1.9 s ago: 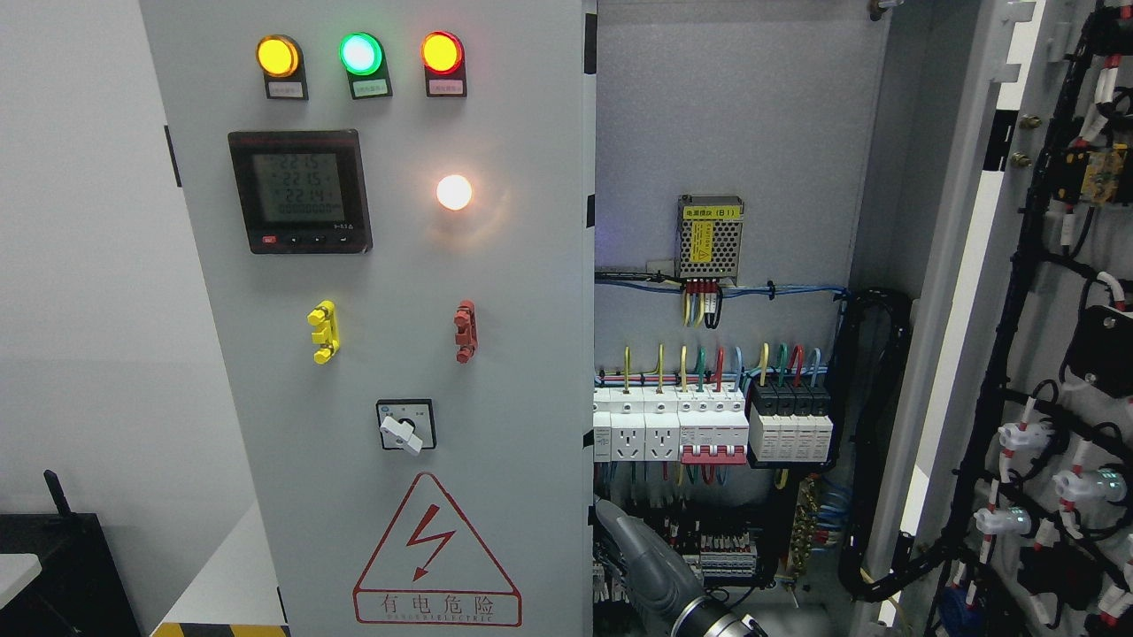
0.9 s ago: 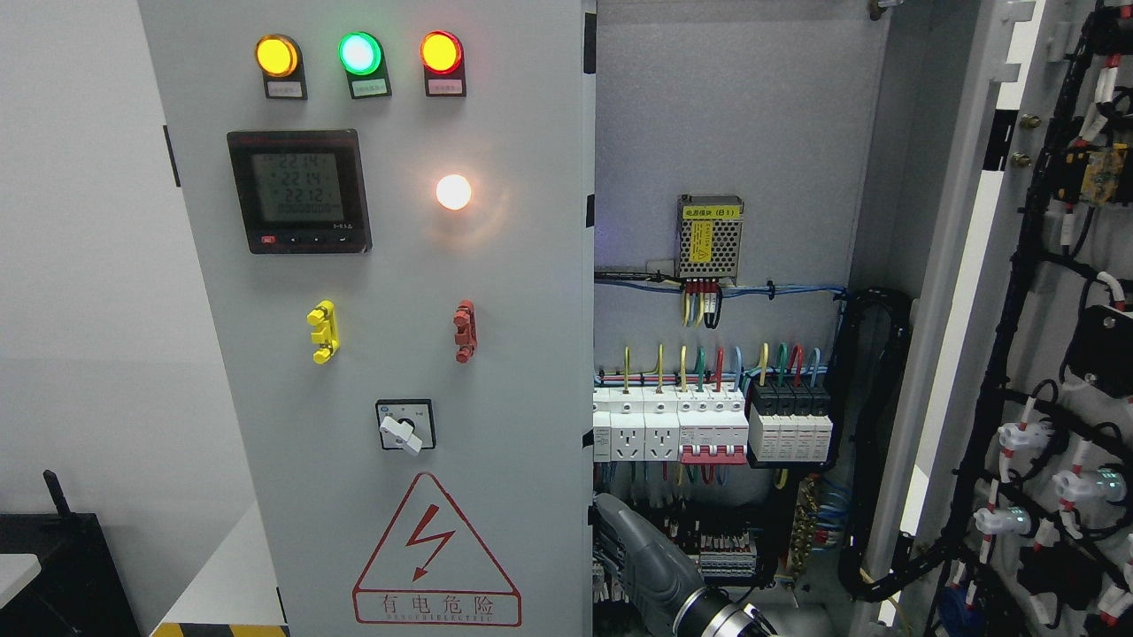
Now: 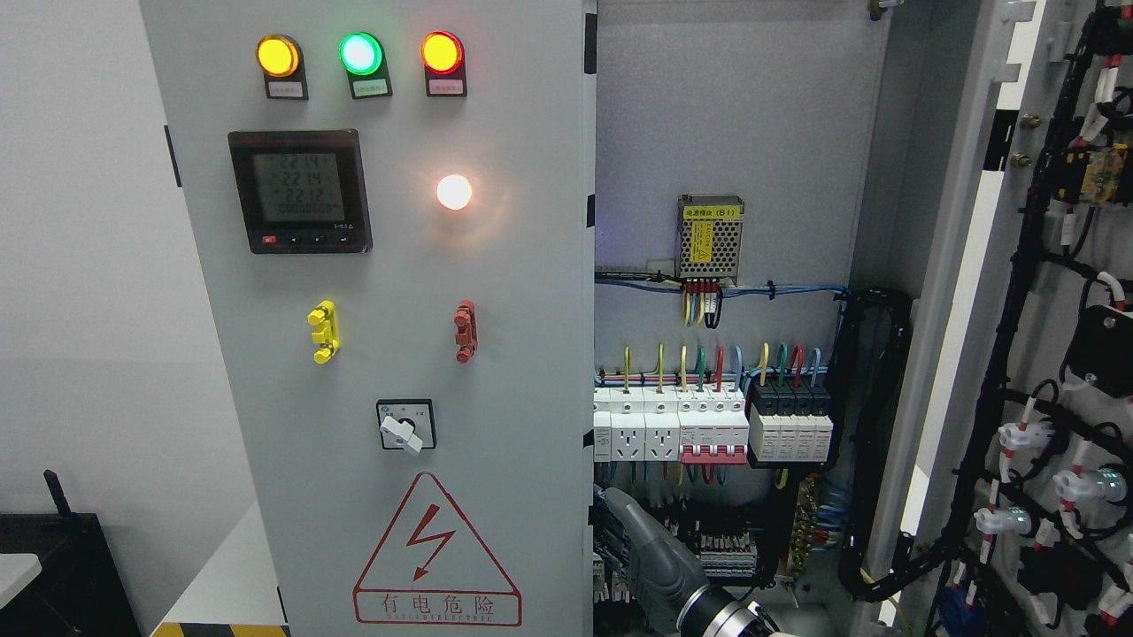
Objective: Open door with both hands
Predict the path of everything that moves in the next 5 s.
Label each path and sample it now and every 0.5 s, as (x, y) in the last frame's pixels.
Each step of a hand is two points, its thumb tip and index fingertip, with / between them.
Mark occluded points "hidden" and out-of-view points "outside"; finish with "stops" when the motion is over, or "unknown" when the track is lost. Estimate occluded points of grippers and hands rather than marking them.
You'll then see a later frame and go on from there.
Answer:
right robot hand: (597, 492)/(566, 485) (602, 490)/(570, 483) (604, 490)/(574, 488) (603, 489)/(574, 487) (602, 489)/(574, 488) (602, 492)/(573, 494) (601, 493)/(571, 497) (597, 501)/(569, 512) (592, 508)/(566, 526) (588, 517)/(564, 536) (584, 526)/(560, 545)

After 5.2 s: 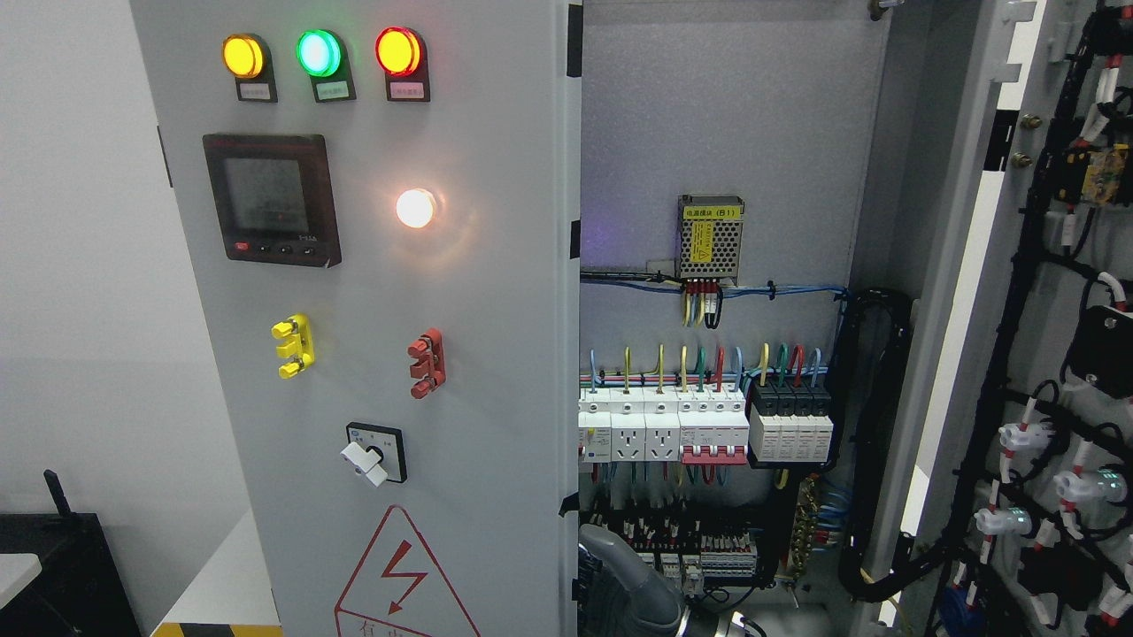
grey cabinet door with meter and warning sign: (374, 320) (370, 322) (361, 324) (353, 326) (345, 327) (323, 328) (302, 329) (280, 329) (255, 329) (227, 329) (196, 329)
right robot hand: (582, 531)/(558, 549) (586, 538)/(554, 552) (579, 561)/(545, 573) (564, 579)/(533, 592) (549, 596)/(521, 610) outside outside outside outside outside outside

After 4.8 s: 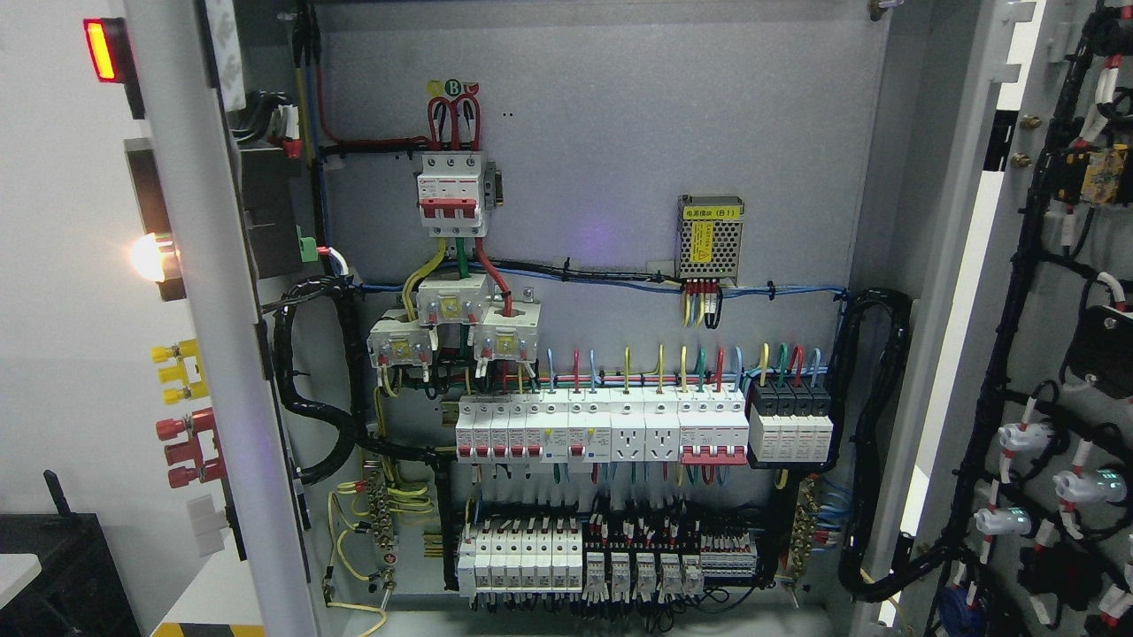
grey cabinet door with meter and warning sign: (205, 329) (182, 329) (154, 329) (122, 329) (108, 329) stops
right robot hand: outside outside outside outside outside outside outside (423, 607)/(378, 606) (466, 605)/(429, 601) (496, 612)/(463, 604) outside

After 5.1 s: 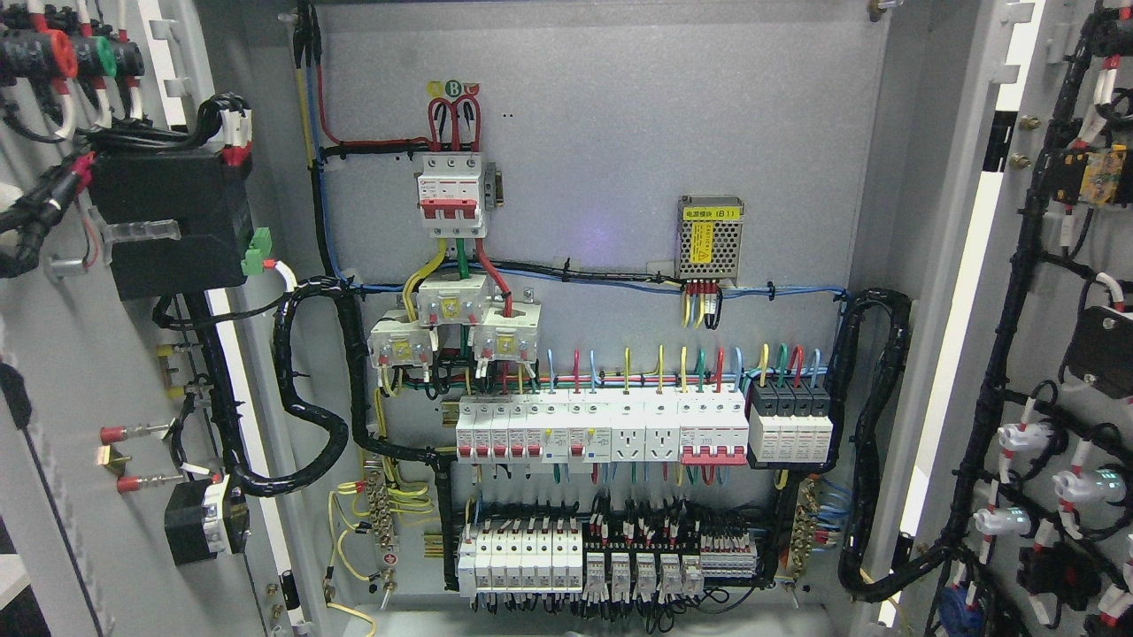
right robot hand: outside outside outside outside (862, 625)/(875, 610) (891, 617)/(900, 595) (931, 623)/(940, 591) (958, 614)/(970, 587) (1023, 630)/(1033, 626) outside outside

